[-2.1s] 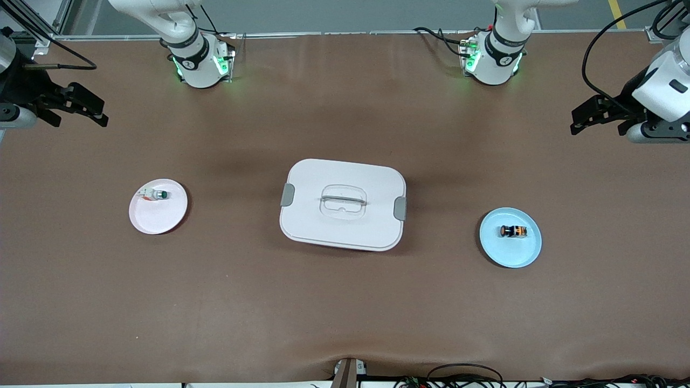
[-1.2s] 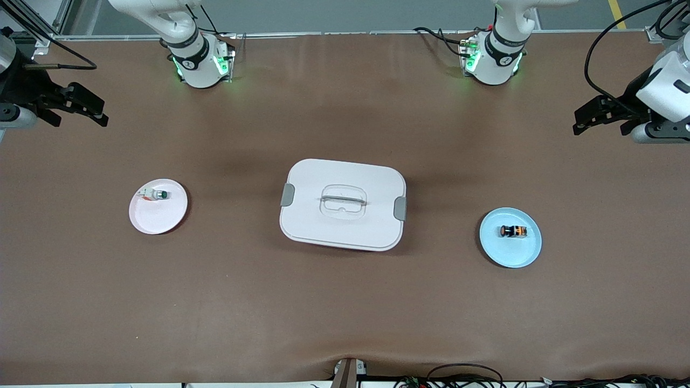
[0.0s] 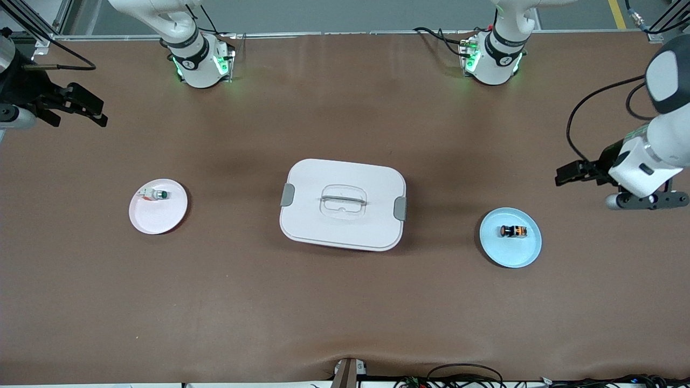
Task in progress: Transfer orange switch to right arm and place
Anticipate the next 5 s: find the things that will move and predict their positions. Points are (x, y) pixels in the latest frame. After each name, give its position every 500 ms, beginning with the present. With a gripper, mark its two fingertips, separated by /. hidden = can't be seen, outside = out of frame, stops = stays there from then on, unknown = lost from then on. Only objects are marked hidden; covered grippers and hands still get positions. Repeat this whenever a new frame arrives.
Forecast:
orange and black switch: (513, 231) (513, 231) (513, 231) (513, 231) (513, 231) (513, 231) (512, 231) (516, 228) (521, 226) (530, 215) (536, 200)
robot's left gripper: (558, 182)/(596, 181) (538, 205)/(572, 205) (522, 221)/(554, 222) (510, 226)/(540, 229) (504, 227)/(532, 231) (501, 229)/(529, 233) (499, 230)/(527, 234) (502, 231)/(523, 234) (513, 227)/(535, 230) (521, 215)/(545, 216) (529, 204)/(550, 195)

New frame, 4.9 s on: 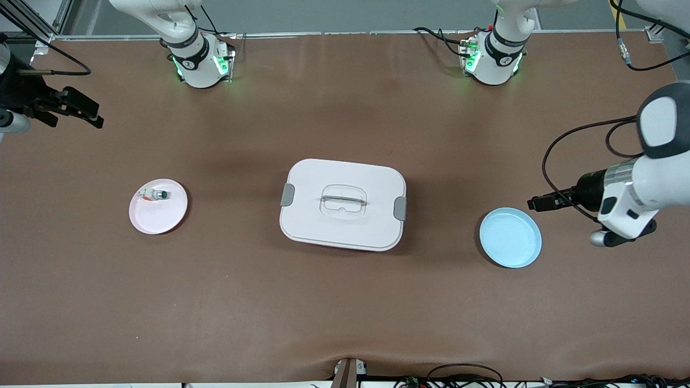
orange and black switch: (538, 204) (517, 183) (462, 176) (407, 168) (368, 161) (344, 153) (320, 145) (307, 141) stops
robot's left gripper: (530, 205)/(552, 198) (503, 193)/(517, 176) (447, 191)/(455, 165) (400, 193)/(404, 164) (345, 179)/(350, 152) (304, 160)/(310, 135) (300, 161)/(305, 136) stops
robot's right gripper: (59, 123)/(101, 124) (56, 124)/(98, 125) (55, 122)/(97, 123) (73, 134)/(113, 136) (91, 155)/(128, 157) (128, 162)/(157, 162) (172, 177)/(189, 175) (252, 171)/(269, 164) (271, 157)/(292, 144) (283, 149)/(304, 133) (288, 146)/(311, 131)

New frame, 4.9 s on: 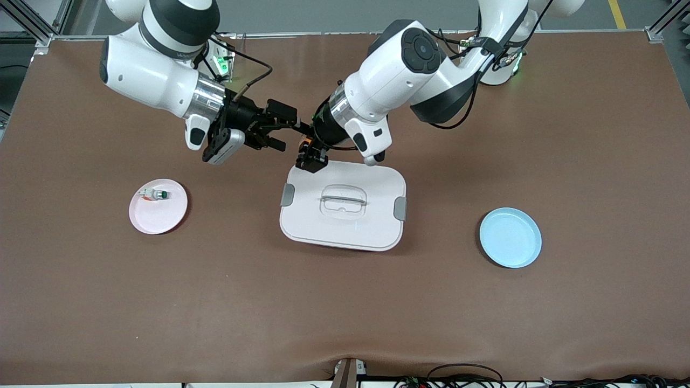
orange and black switch: (306, 144) (308, 148) (306, 145) (305, 144) (304, 144) (301, 149) (296, 157) (241, 170) (181, 182) (164, 188) (147, 193)
robot's left gripper: (299, 165)/(304, 139) (301, 167)/(306, 142) (299, 165)/(304, 140) (298, 164)/(303, 139) (298, 163)/(303, 138) (298, 164)/(304, 137) (299, 167)/(306, 134) (313, 177)/(318, 143) (349, 195)/(354, 161) (410, 209)/(419, 177) (453, 211)/(476, 191)
robot's right gripper: (286, 147)/(309, 131) (291, 149)/(313, 134) (294, 155)/(317, 140) (296, 158)/(319, 143) (307, 155)/(317, 148) (307, 155)/(318, 148) (304, 156)/(315, 149) (256, 169)/(268, 159) (176, 187)/(185, 173) (140, 193)/(147, 178) (137, 200)/(142, 186)

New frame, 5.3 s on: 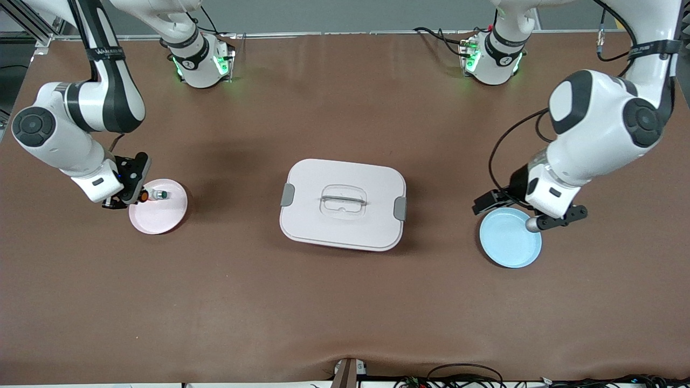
orange and black switch: (137, 196) (139, 204) (141, 212) (146, 214) (151, 214) (155, 214) (161, 214) stops
robot's left gripper: (476, 211)/(505, 203) (519, 216)/(552, 217) (556, 209)/(592, 208) (582, 197)/(621, 195) (590, 196)/(630, 194) (590, 195)/(630, 192) (589, 172)/(629, 170) (579, 158)/(620, 157) (580, 155)/(622, 153) (579, 156)/(620, 154) (584, 156)/(627, 153)
robot's right gripper: (134, 202)/(139, 189) (132, 215)/(136, 202) (146, 217)/(150, 205) (152, 218)/(155, 206) (158, 217)/(161, 206) (161, 218)/(164, 207) (161, 226)/(168, 201) (154, 225)/(161, 198) (138, 211)/(154, 185) (111, 198)/(140, 177) (96, 180)/(133, 166)

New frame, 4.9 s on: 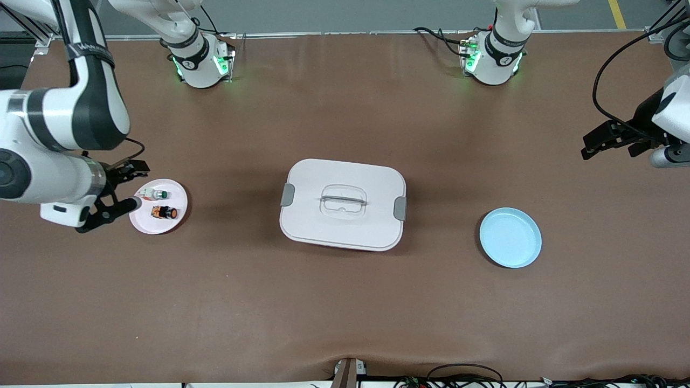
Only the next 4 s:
robot's right gripper: (108, 189)/(142, 173) (83, 166)/(124, 166) (63, 160)/(106, 164) (72, 149)/(117, 151) (74, 138)/(119, 139) (85, 137)/(128, 139) (89, 135)/(131, 136) (89, 128)/(131, 129) unknown

